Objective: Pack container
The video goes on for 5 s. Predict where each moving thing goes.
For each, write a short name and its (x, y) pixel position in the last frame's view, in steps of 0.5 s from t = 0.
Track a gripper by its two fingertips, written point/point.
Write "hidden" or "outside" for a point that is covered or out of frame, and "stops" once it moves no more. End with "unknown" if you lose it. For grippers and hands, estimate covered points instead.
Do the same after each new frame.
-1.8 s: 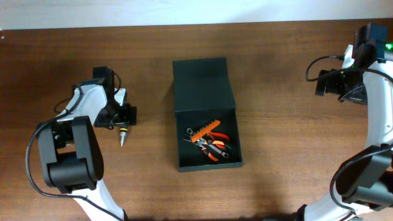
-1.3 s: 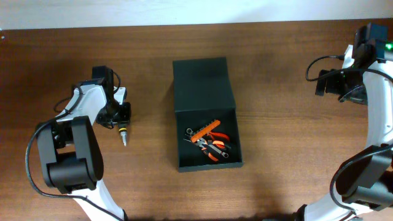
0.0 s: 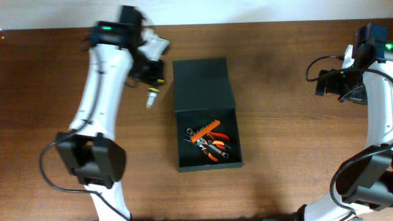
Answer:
yellow and black stubby screwdriver: (154, 89) (200, 118) (204, 134) (204, 137) (200, 143) stops
robot's left gripper: (160, 80)/(168, 83) (215, 106)/(221, 113) (206, 130)/(211, 135) (210, 132)/(215, 137) (207, 128)/(221, 140) (218, 82)/(239, 101) (139, 37)/(175, 51) (29, 46)/(78, 37) (51, 104)/(85, 87) (102, 112)/(122, 98) (137, 88)/(137, 88)
robot's right gripper: (319, 93)/(352, 100) (319, 93)/(352, 100) (319, 93)/(352, 100) (319, 93)/(352, 100) (319, 93)/(352, 100) (319, 93)/(352, 100) (319, 93)/(352, 100) (319, 93)/(352, 100) (319, 93)/(352, 100) (302, 74)/(330, 83) (294, 80)/(294, 81)

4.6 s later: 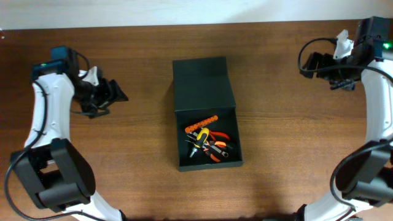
robot's left gripper: (109, 110)/(126, 99) (141, 83)/(141, 83) (154, 94)/(154, 94) (158, 96)/(158, 96) (163, 97)/(163, 97) (171, 99)/(171, 99) (171, 99)/(171, 99) (172, 102)/(172, 102) (172, 102)/(172, 102) (174, 98)/(174, 98) (177, 90)/(177, 90)
robot's right gripper: (301, 71)/(328, 80) (289, 82)/(289, 82) (259, 81)/(259, 81) (257, 84)/(257, 84) (252, 89)/(252, 89) (239, 94)/(239, 94) (236, 95)/(236, 95) (235, 92)/(235, 92) (229, 98)/(229, 98) (226, 96)/(226, 96) (230, 84)/(230, 84)

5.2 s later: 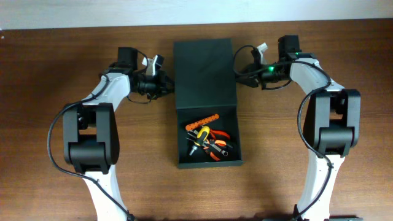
dark box with hinged lid: (206, 104) (208, 95) (208, 100) (209, 124) (210, 142) (210, 138) stops
robot's left gripper: (177, 87)/(177, 87) (180, 83)/(180, 83) (181, 77)/(181, 77) (182, 81)/(182, 81) (178, 100)/(178, 100) (139, 84)/(139, 84) (107, 100)/(107, 100) (110, 102)/(110, 102) (124, 134)/(124, 134) (110, 137)/(140, 129) (109, 137)/(140, 129)
robot's right gripper: (233, 78)/(233, 78) (230, 73)/(230, 73) (231, 68)/(231, 68) (236, 73)/(236, 73) (243, 88)/(243, 88) (278, 82)/(279, 82) (310, 95)/(314, 95) (319, 158)/(325, 158) (327, 153)/(336, 154) (309, 145)/(352, 147) (307, 150)/(349, 153)

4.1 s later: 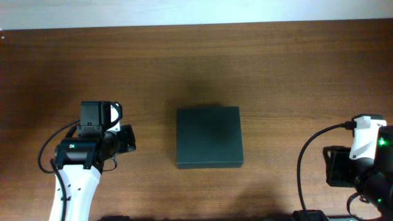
robot's left gripper: (125, 137)/(125, 137) (109, 137)/(140, 129) stops
robot's right gripper: (324, 150)/(340, 151) (309, 144)/(351, 146) (307, 152)/(349, 155) (306, 153)/(348, 155) (306, 153)/(348, 155) (311, 116)/(354, 118) (325, 94)/(375, 92) (316, 108)/(362, 107) (315, 125)/(362, 124) (304, 123)/(345, 121) (293, 123)/(331, 121)

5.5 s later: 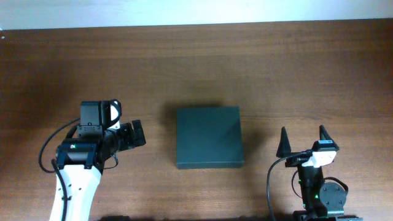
robot's left gripper: (109, 137)/(140, 129) (109, 137)/(140, 129) (109, 137)/(140, 129) (109, 137)/(140, 129) (108, 126)/(140, 118) (101, 107)/(138, 110) (96, 113)/(136, 117) (90, 122)/(132, 125) (88, 129)/(130, 129) (89, 129)/(130, 129) (98, 130)/(134, 132)

